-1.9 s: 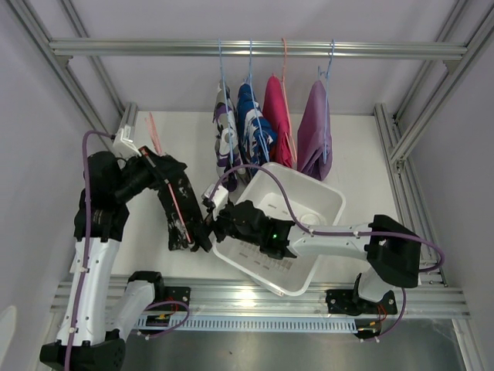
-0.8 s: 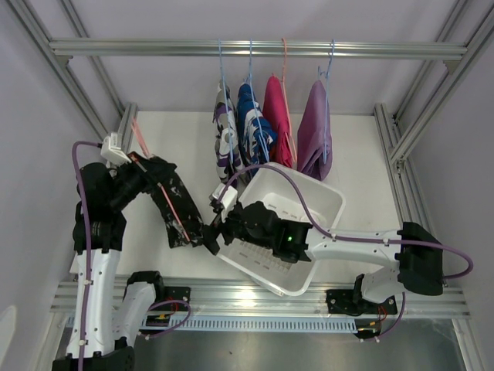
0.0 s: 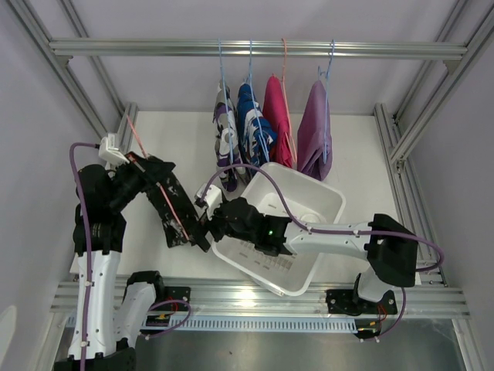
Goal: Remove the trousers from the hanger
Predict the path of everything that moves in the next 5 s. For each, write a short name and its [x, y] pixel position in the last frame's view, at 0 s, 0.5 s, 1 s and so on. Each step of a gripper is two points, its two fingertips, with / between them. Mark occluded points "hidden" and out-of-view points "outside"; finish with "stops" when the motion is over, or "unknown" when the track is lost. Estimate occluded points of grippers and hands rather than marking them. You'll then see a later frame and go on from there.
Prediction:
black and white trousers: [171, 202] [171, 202] [175, 198] [179, 198] [184, 200] [188, 202] [191, 202] [193, 201] [194, 201] [229, 206] [263, 212]
robot's right gripper: [189, 234]/[205, 210] [181, 230]/[195, 208] [177, 222]/[184, 210] [179, 212]/[179, 212] [191, 196]/[192, 196] [190, 190]/[190, 190] [193, 187]/[193, 187] [199, 180]/[200, 179] [200, 170]/[200, 170] [217, 167]/[217, 167] [276, 143]/[276, 143]

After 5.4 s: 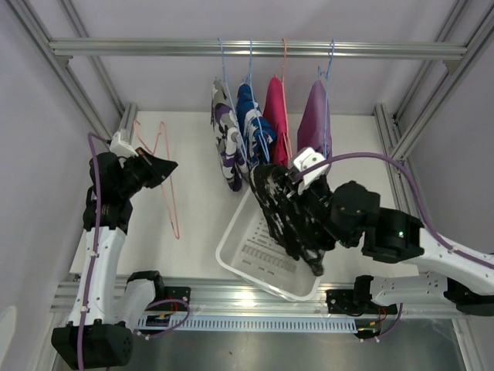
black and white trousers: [292, 216] [283, 227] [290, 236] stops
robot's right gripper: [283, 172]/[283, 172] [271, 188]/[290, 173] [262, 186]/[276, 174] [279, 209]/[285, 207] [289, 229]/[291, 229] [278, 221]/[285, 221] [282, 207]/[289, 206] [230, 226]/[238, 217] [177, 220]/[184, 208] [160, 222]/[168, 209] [161, 211]/[161, 211]

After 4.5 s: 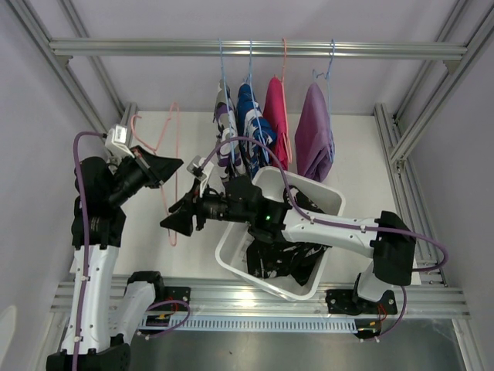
pink wire hanger: [164, 169] [164, 168] [164, 168] [164, 157] [173, 153] [185, 122] [192, 110] [197, 103] [203, 96] [205, 97] [209, 100]
purple camouflage trousers: [228, 138] [228, 138] [228, 138] [228, 138] [228, 138] [228, 138] [228, 138] [228, 138] [228, 138] [228, 136] [229, 127]
robot's left gripper: [182, 160]/[182, 160] [182, 161]/[182, 161] [182, 165]/[186, 164] [179, 166]/[189, 166] [171, 163]/[187, 165] [155, 166]/[175, 169] [156, 169]/[176, 170] [161, 181]/[181, 180] [159, 184]/[179, 183] stops
robot's right gripper: [161, 222]/[169, 210] [161, 212]/[161, 211] [163, 209]/[163, 209] [161, 199]/[162, 198] [168, 195]/[168, 195] [183, 162]/[183, 162] [176, 145]/[177, 145] [183, 137]/[183, 137] [191, 128]/[191, 128] [194, 127]/[194, 127] [193, 134]/[203, 134]

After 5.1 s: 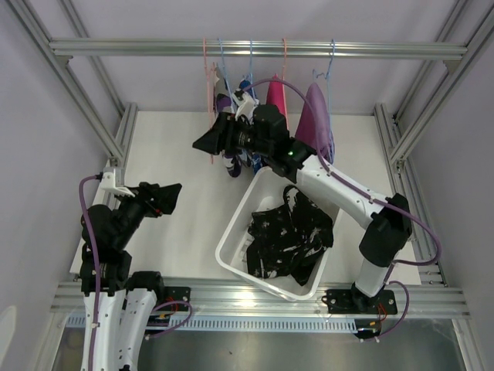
purple camouflage trousers: [229, 125] [230, 134] [230, 136] [229, 137] [228, 138] [228, 138] [229, 138] [229, 138] [229, 141] [227, 144] [224, 142]
blue wire hanger: [230, 99] [234, 100] [231, 103] [228, 104] [227, 104] [228, 104] [228, 104] [229, 104] [229, 106] [226, 107] [220, 100]
robot's left gripper: [159, 184]/[179, 183] [158, 184]/[178, 183] [159, 185]/[179, 183] [159, 155]/[177, 158] [199, 127]/[212, 128] [219, 119]/[235, 117] [231, 116]/[247, 112] [240, 106]/[246, 104] [244, 106]/[244, 106] [240, 104]/[240, 104] [233, 98]/[233, 98]
robot's right gripper: [194, 144]/[206, 144] [202, 169]/[220, 165] [233, 185]/[253, 176] [311, 179]/[337, 169] [326, 203]/[354, 196] [337, 214]/[365, 207] [344, 216]/[371, 210] stops

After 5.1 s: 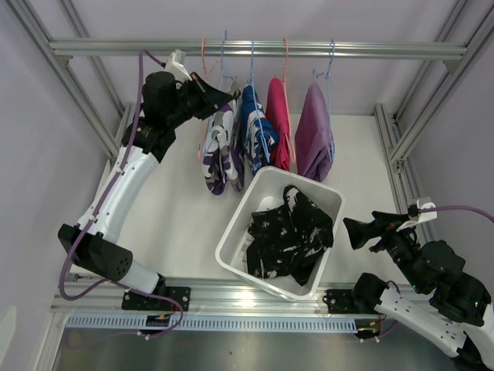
pink wire hanger: [205, 100] [203, 99] [201, 97] [188, 93] [176, 90] [177, 91] stops
purple camouflage trousers: [224, 141] [218, 146] [211, 161] [191, 176] [175, 182] [172, 186] [170, 187] stops
blue wire hanger: [218, 98] [209, 108] [193, 131] [170, 155] [157, 164] [154, 167] stops
robot's left gripper: [231, 96]/[231, 96] [222, 95]/[222, 95] [208, 133]/[208, 133] [176, 150]/[176, 150] [167, 159]/[167, 159] [160, 160]/[160, 160] stops
robot's right gripper: [345, 217]/[372, 211] [345, 217]/[373, 211] [344, 217]/[372, 210] [329, 207]/[358, 199] [267, 199]/[294, 183] [218, 214]/[240, 194] [189, 218]/[209, 198] [174, 211]/[193, 192] [167, 204]/[186, 185] stops

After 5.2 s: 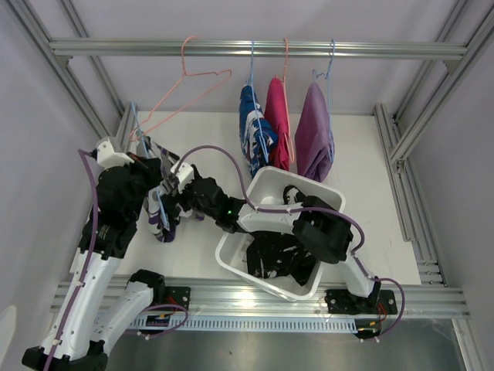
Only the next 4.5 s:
purple camouflage trousers: [168, 189] [166, 189] [166, 183] [168, 183] [173, 181] [176, 183] [179, 175] [187, 161] [194, 156] [202, 163]
blue wire hanger: [151, 166] [151, 166] [152, 164] [152, 162] [153, 159] [154, 156] [155, 151] [158, 147] [159, 148] [160, 151]
robot's left gripper: [157, 159]/[157, 159] [158, 159]/[158, 159] [159, 158]/[159, 158] [157, 159]/[157, 159] [154, 155]/[154, 155] [157, 154]/[157, 154] [160, 150]/[160, 150] [163, 149]/[163, 149] [166, 152]/[166, 152] [167, 154]/[167, 154]
robot's right gripper: [162, 201]/[180, 181] [157, 194]/[177, 176] [164, 181]/[166, 179] [171, 181]/[172, 180] [177, 173]/[179, 172] [183, 170]/[185, 169] [180, 151]/[182, 150] [189, 134]/[192, 132] [212, 139]/[215, 137] [223, 143]/[226, 141]

